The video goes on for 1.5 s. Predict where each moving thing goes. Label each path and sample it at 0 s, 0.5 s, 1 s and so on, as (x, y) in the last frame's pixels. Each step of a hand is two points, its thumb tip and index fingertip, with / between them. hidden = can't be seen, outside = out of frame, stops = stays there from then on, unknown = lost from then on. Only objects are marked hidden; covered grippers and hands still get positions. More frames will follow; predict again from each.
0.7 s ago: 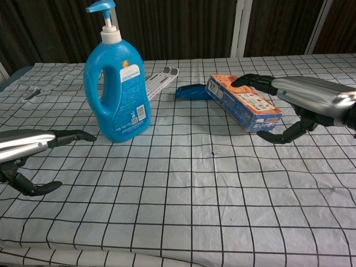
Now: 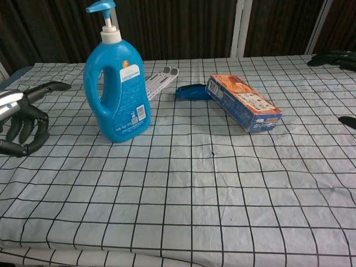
left robot hand: (48, 135)/(71, 87) (62, 150)/(83, 116) (66, 146)/(86, 111) outside

